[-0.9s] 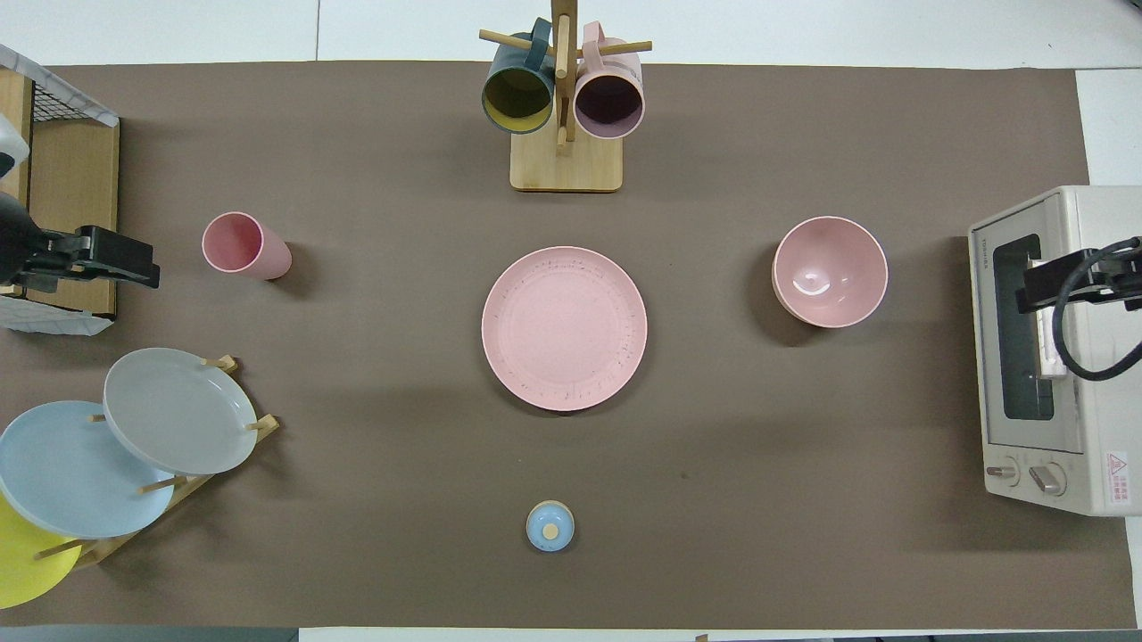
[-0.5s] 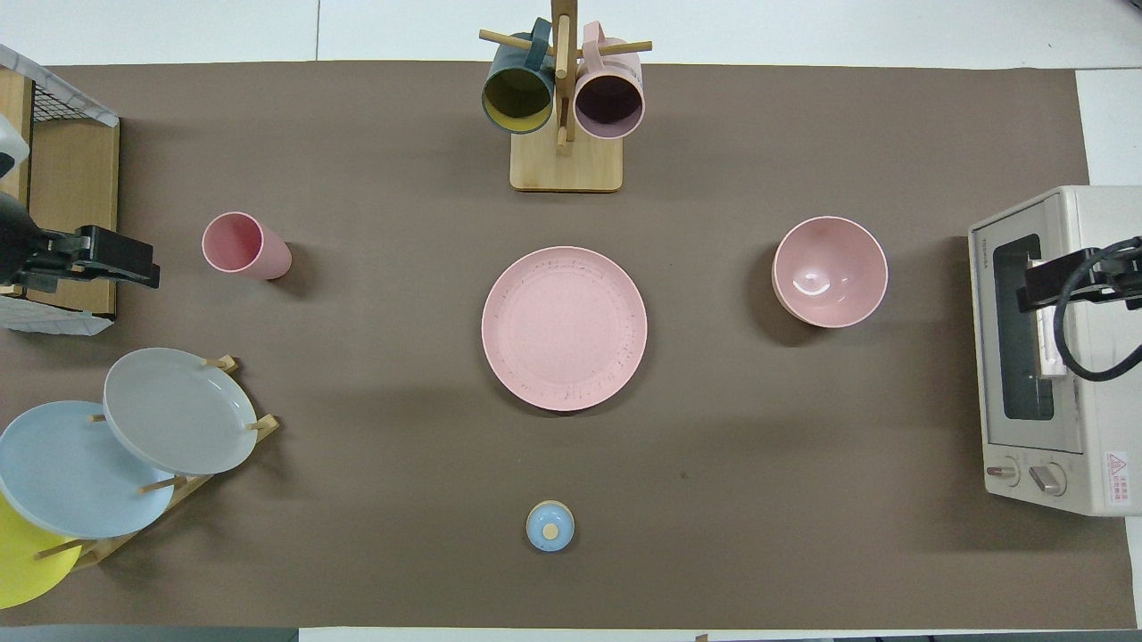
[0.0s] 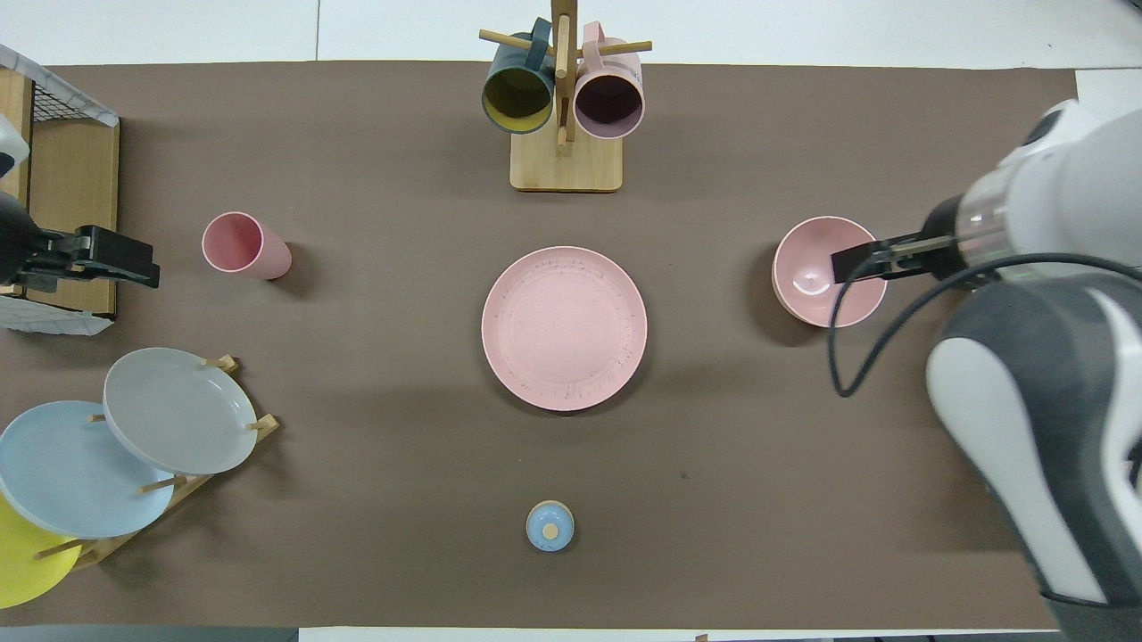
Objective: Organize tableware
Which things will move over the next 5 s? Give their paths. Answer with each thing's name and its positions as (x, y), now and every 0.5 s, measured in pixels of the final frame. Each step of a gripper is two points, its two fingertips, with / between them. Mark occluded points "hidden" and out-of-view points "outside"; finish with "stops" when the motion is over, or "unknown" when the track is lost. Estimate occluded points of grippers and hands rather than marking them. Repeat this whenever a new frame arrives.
pink cup: (246, 246) (246, 246) (246, 246) (246, 246) (246, 246) (246, 246) (244, 244) (216, 226) (286, 231) (462, 277) hidden
pink bowl: (830, 271) (830, 271) (830, 271) (830, 271) (672, 278) (571, 312) (562, 316) stops
robot's left gripper: (146, 274)/(49, 278) (146, 274)/(49, 278) (162, 255)/(68, 259) (281, 221)/(209, 225) (300, 227)/(232, 233) (310, 249)/(248, 255) (269, 254)/(263, 254) (250, 231)/(246, 232) (258, 212)/(253, 213) (528, 270)/(524, 273) (583, 296)/(579, 298)
robot's right gripper: (927, 256)/(842, 269) (812, 268)/(746, 279) (793, 277)/(757, 286) (756, 279)/(753, 279) (598, 291)/(596, 291) (512, 312)/(509, 312) (512, 314)/(506, 314) (569, 277)/(514, 275) (862, 239)/(763, 240) (1001, 284)/(901, 280) (1040, 276)/(946, 275)

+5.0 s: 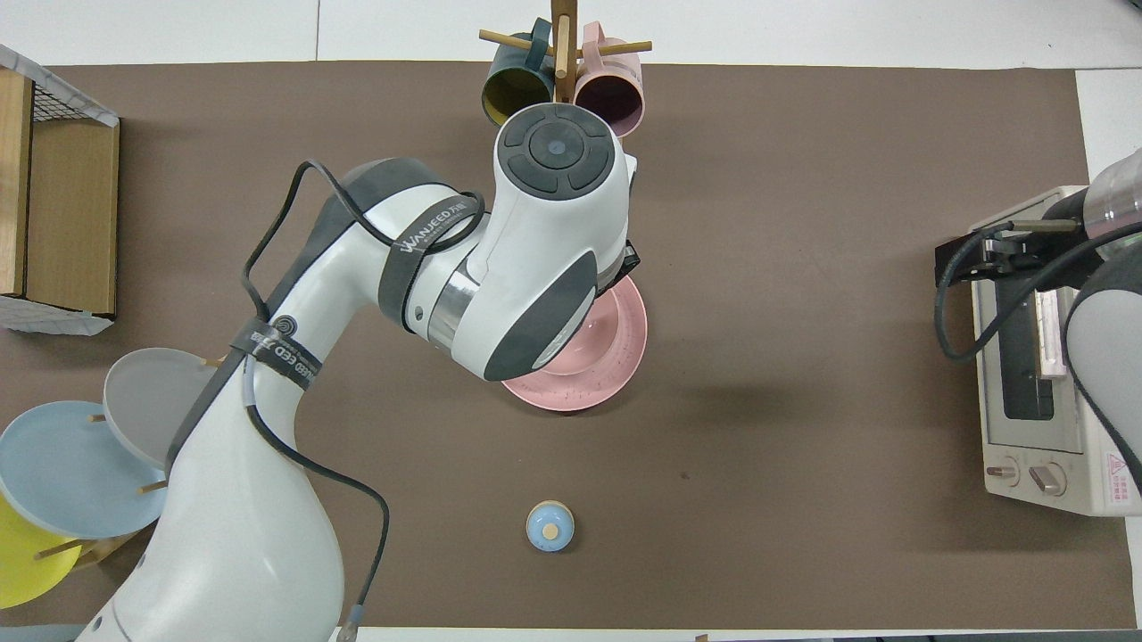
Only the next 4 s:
robot's left gripper: (582, 295)/(579, 297) (581, 301)/(578, 303) (582, 306)/(578, 308) (600, 303)/(566, 320) (537, 247)/(465, 283) (235, 224)/(139, 253) (152, 287)/(57, 302) (143, 297)/(44, 310) (131, 301)/(28, 313)
robot's right gripper: (1037, 277)/(943, 275) (1053, 273)/(960, 276) (1063, 277)/(970, 278) (1063, 283)/(970, 285) (1080, 282)/(987, 286) (1088, 282)/(995, 285) (1092, 282)/(999, 285) (1096, 282)/(1002, 284) (1120, 282)/(1022, 285)

